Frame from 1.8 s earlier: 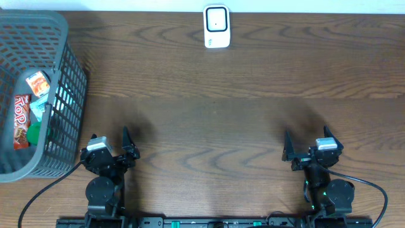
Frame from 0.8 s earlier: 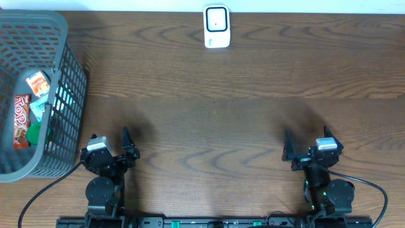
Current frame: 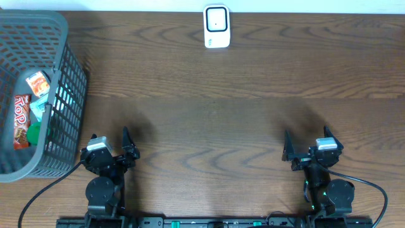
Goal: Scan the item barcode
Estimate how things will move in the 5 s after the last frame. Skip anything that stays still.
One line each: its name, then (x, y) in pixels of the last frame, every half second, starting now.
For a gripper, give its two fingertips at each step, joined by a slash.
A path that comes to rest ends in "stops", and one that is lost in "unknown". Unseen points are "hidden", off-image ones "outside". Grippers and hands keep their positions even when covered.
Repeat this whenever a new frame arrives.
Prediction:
robot's left gripper: (96, 136)/(124, 129) (96, 136)/(124, 129) (96, 136)/(124, 129) (96, 136)/(124, 128) (107, 132)/(135, 129) (127, 114)/(155, 121) (144, 99)/(170, 107) (57, 69)/(92, 58) outside/(11, 77) (4, 136)/(25, 108) (18, 150)/(36, 124)

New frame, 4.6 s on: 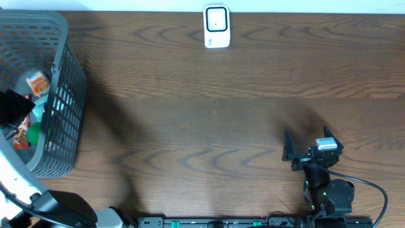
green-lidded white jar: (39, 133) (39, 133) (39, 133) (39, 133) (39, 133) hidden hidden (24, 122) (10, 92) (79, 57) (159, 71)
robot's left gripper: (10, 140)/(30, 112) (17, 153)/(35, 127) (18, 154)/(36, 124) (21, 151)/(39, 121) (34, 147)/(52, 120) (35, 151)/(54, 125) (42, 152)/(58, 132) (41, 151)/(55, 133) outside (65, 56)/(83, 38) (170, 88)/(193, 86)

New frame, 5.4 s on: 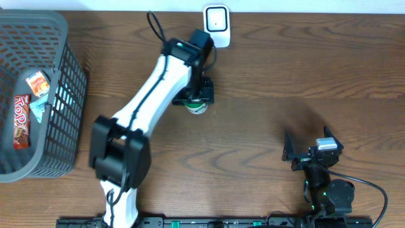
green-lidded white jar: (196, 103) (205, 108) (213, 113) (216, 110) (217, 106) stops
light teal wipes packet: (51, 103) (51, 103) (51, 103) (51, 103) (51, 103) (51, 103) (51, 103) (51, 103) (51, 103) (51, 104) (35, 100)
robot's left gripper: (185, 106)/(206, 104) (209, 114)/(222, 100) (205, 130)/(221, 110) (201, 102)/(222, 79) (129, 109)/(150, 80) outside (1, 126)/(4, 89) (31, 130)/(37, 102) (41, 130)/(46, 103) (47, 118)/(48, 112) (39, 112)/(39, 111)

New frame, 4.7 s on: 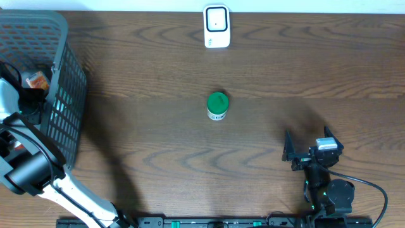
light teal wipes packet: (51, 104) (24, 97) (33, 116) (46, 130) (46, 130) (46, 130) (46, 130) (47, 132) (31, 124) (17, 101) (54, 61)
robot's left gripper: (47, 115)/(47, 114) (12, 102)/(12, 100) outside (10, 128)/(8, 91) (38, 151)/(41, 119) (32, 145)/(45, 117) (40, 147)/(56, 121) (47, 144)/(57, 130) (35, 136)/(44, 121) (11, 106)/(20, 88) (36, 62)/(45, 46)

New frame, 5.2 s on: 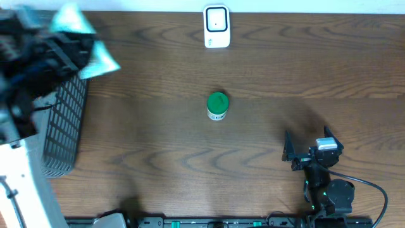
light teal wipes packet: (82, 43) (201, 68) (246, 99) (252, 116) (250, 119) stops
robot's left gripper: (89, 53)/(101, 41) (199, 74)/(217, 72) (246, 104)/(263, 106) (246, 118)/(262, 122) (243, 105)/(271, 114) (155, 15)/(196, 13) outside/(33, 29) (5, 84)/(32, 59) (23, 90)/(48, 70) (34, 95)/(56, 76) (40, 94)/(51, 84)

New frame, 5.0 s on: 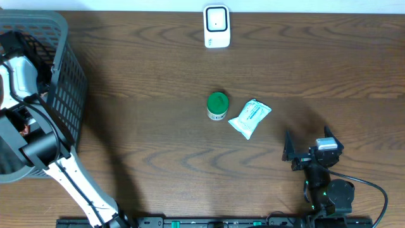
robot's left gripper: (40, 94)/(51, 84) outside/(5, 54) (117, 51)/(133, 43) (166, 101)/(182, 99) (179, 123)/(194, 118) (169, 99)/(195, 90) outside/(27, 55) outside outside/(24, 110) (6, 130)/(35, 116) (12, 129)/(40, 116)

